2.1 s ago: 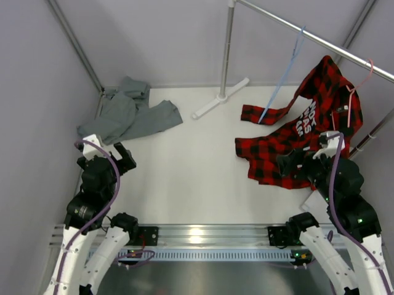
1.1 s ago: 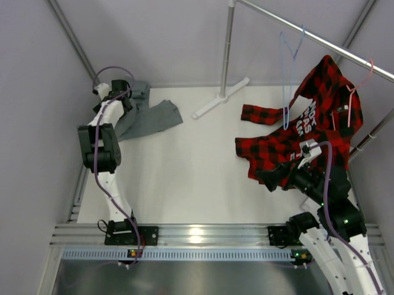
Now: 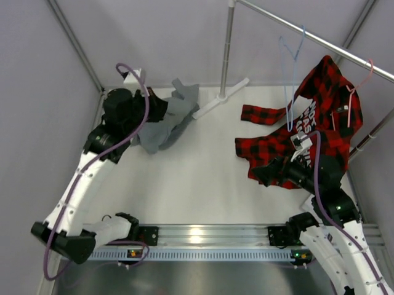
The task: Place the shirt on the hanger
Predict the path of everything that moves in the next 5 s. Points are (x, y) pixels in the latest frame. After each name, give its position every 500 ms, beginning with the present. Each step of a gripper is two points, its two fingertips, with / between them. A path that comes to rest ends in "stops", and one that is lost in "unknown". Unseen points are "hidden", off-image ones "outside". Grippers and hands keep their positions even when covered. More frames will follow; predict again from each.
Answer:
grey button-up shirt: (165, 119) (175, 159) (178, 174) (165, 169) (177, 177) (187, 180) (191, 179) (192, 179) (195, 180) (198, 184) (199, 185)
robot's left gripper: (168, 102)/(168, 102) (159, 90)/(159, 90) (156, 84)/(156, 84) (125, 93)/(125, 93) (178, 102)/(178, 102) (212, 145)/(233, 154) (174, 145)/(191, 144) (190, 149)/(190, 149) (237, 189)/(237, 189) (233, 214)/(233, 214) (216, 192)/(230, 208)
robot's right gripper: (252, 168)/(267, 161) (238, 163)/(246, 151) (212, 160)/(222, 147) (214, 172)/(227, 166) (218, 168)/(232, 160) (268, 153)/(287, 150) (243, 162)/(263, 154) (241, 167)/(259, 157) (245, 149)/(265, 145) (228, 191)/(241, 182) (221, 179)/(236, 168)

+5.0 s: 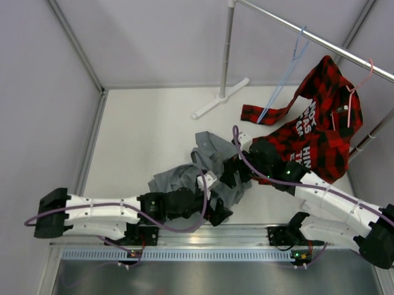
grey button-up shirt: (199, 185) (199, 186) (199, 186) (202, 186) (210, 185) (213, 184) (213, 183) (212, 183) (211, 184) (210, 183) (211, 172)
robot's left gripper: (219, 195)/(232, 212) (160, 175)/(180, 173) (153, 174)/(175, 171) (175, 160)/(190, 165) (194, 165)/(205, 174) (195, 171)/(207, 184) (198, 167)/(205, 171) (196, 161)/(210, 169) (199, 173)/(212, 183) (199, 173)/(199, 173) (192, 130)/(192, 130)
robot's right gripper: (221, 179)/(236, 169) (208, 183)/(221, 170) (209, 177)/(209, 177) (224, 166)/(224, 166) (235, 163)/(235, 163) (238, 158)/(238, 158) (237, 156)/(237, 156) (236, 156)/(236, 156) (235, 154)/(235, 154) (235, 154)/(235, 154) (232, 142)/(232, 142)

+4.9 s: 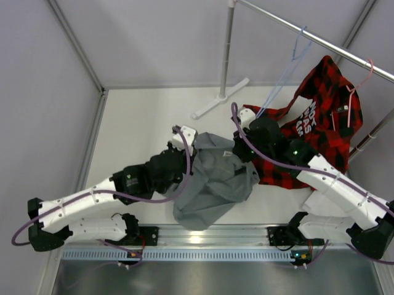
grey button-up shirt: (211, 178) (211, 146) (223, 170) (225, 175) (225, 175) (225, 175) (225, 175) (225, 175) (225, 175) (224, 174) (219, 170)
light blue wire hanger: (286, 74) (286, 74) (286, 74) (286, 74) (289, 75) (289, 75) (291, 75) (292, 75) (288, 73) (283, 67) (265, 105)
robot's left gripper: (196, 150)/(196, 150) (202, 97)/(202, 97) (202, 177)/(202, 177) (206, 173)/(206, 173) (205, 173)/(205, 173) (204, 176)/(204, 176) (204, 177)/(204, 177) (203, 177)/(203, 177) (203, 177)/(203, 177) (202, 174)/(202, 174) (200, 164)/(200, 164)
robot's right gripper: (234, 151)/(234, 151) (255, 119)/(255, 119) (251, 176)/(251, 176) (255, 121)/(274, 120) (273, 100)/(278, 101) (280, 102)/(280, 102) (287, 101)/(287, 101) (284, 102)/(286, 102) (284, 100)/(284, 100) (286, 89)/(286, 89) (275, 105)/(275, 105)

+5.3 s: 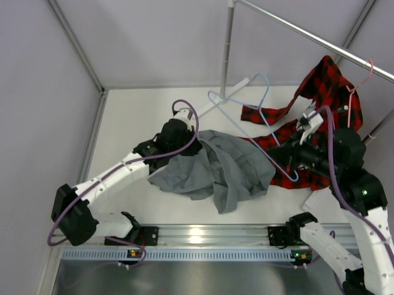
grey button-up shirt: (215, 168) (213, 167) (213, 167) (213, 166) (214, 164) (214, 155) (208, 154) (205, 147) (204, 141) (208, 144) (212, 156)
light blue wire hanger: (255, 126) (253, 160) (250, 168) (254, 162) (249, 161) (247, 148) (241, 139) (238, 133) (239, 128) (240, 135) (240, 146)
robot's left gripper: (201, 146)/(201, 146) (203, 138)/(203, 138) (213, 147)/(213, 147) (210, 139)/(210, 139) (224, 153)/(224, 153) (230, 149)/(230, 149) (235, 153)/(235, 153) (233, 143)/(233, 143) (249, 140)/(249, 140) (237, 113)/(254, 141) (230, 94)/(236, 125)
robot's right gripper: (268, 150)/(268, 150) (269, 193)/(269, 193) (261, 189)/(261, 189) (275, 184)/(275, 184) (258, 186)/(258, 186) (256, 167)/(256, 167) (251, 161)/(251, 161) (249, 150)/(249, 150) (246, 148)/(246, 148) (247, 152)/(247, 152) (250, 165)/(250, 165)

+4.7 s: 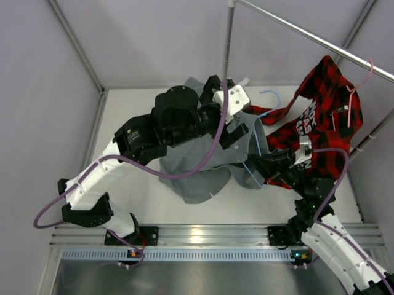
grey button-up shirt: (211, 147) (213, 160) (212, 164) (208, 165) (201, 165) (197, 164) (196, 164) (196, 164) (191, 174) (196, 164) (197, 149)
light blue wire hanger: (241, 138) (239, 150) (234, 158) (230, 159) (219, 149) (198, 137) (202, 135) (203, 135) (194, 148) (189, 134) (195, 102)
robot's left gripper: (231, 98)/(247, 127) (236, 110)/(235, 140) (238, 135)/(235, 150) (239, 147)/(237, 156) (233, 146)/(233, 146) (196, 129)/(197, 129) (202, 127)/(203, 127) (198, 127)/(199, 128) (183, 144)/(184, 144) (184, 135)/(185, 135) (186, 87)/(187, 87)
robot's right gripper: (247, 155)/(247, 155) (250, 168)/(250, 168) (246, 174)/(246, 174) (246, 177)/(246, 177) (244, 174)/(246, 163) (245, 167)/(252, 165) (230, 163)/(236, 163) (234, 145)/(234, 145) (239, 127)/(239, 127) (235, 129)/(235, 129) (206, 143)/(206, 142)

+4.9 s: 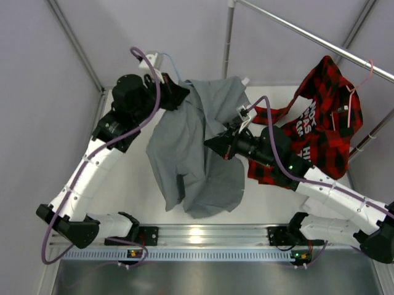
grey button-up shirt: (197, 146) (197, 158) (211, 174) (218, 181) (218, 182) (219, 183) (222, 180) (229, 170) (225, 168) (222, 166) (212, 144)
light blue wire hanger: (195, 97) (197, 125) (216, 163) (228, 177) (230, 177) (233, 173) (242, 163) (257, 149) (257, 145) (257, 141) (247, 113)
robot's left gripper: (188, 90)/(189, 90) (196, 118)/(197, 118) (219, 161)/(218, 162) (227, 174)/(227, 174) (228, 172)/(228, 173) (230, 171)/(230, 172) (208, 123)/(219, 147) (165, 147)/(183, 159) (186, 161)/(186, 161) (156, 141)/(156, 141) (136, 111)/(136, 111)
robot's right gripper: (205, 144)/(205, 144) (241, 165)/(252, 155) (233, 163)/(241, 146) (218, 158)/(220, 144) (249, 163)/(254, 146) (219, 157)/(219, 157) (237, 140)/(237, 140) (256, 122)/(256, 122) (252, 121)/(252, 121) (262, 120)/(262, 120) (249, 91)/(249, 91)

